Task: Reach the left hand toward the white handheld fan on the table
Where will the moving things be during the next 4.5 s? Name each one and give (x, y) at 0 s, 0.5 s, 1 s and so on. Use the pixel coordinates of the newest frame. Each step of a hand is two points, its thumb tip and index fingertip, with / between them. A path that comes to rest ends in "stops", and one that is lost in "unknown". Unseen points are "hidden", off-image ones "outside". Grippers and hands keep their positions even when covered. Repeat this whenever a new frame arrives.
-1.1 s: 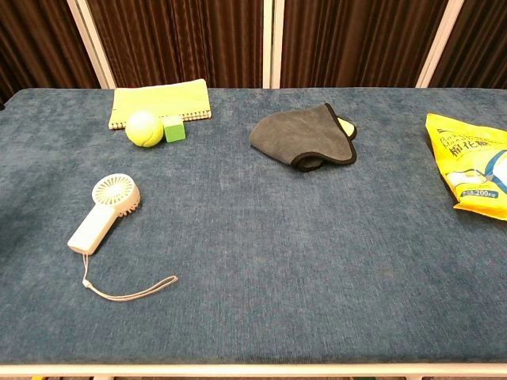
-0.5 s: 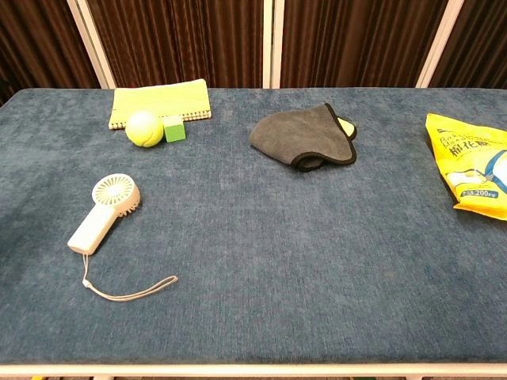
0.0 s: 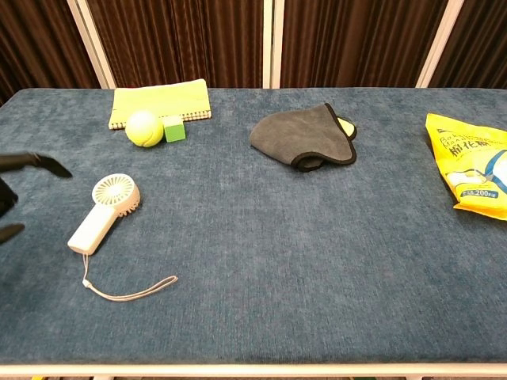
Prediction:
left robot hand: (24, 227)/(71, 176) (52, 247)/(96, 203) (58, 248)/(100, 207) (58, 249)/(100, 209) (58, 248)/(100, 208) (59, 247)/(101, 207) (59, 250)/(101, 209) (61, 250)/(104, 208) (47, 218)/(88, 177) (15, 164)/(49, 116)

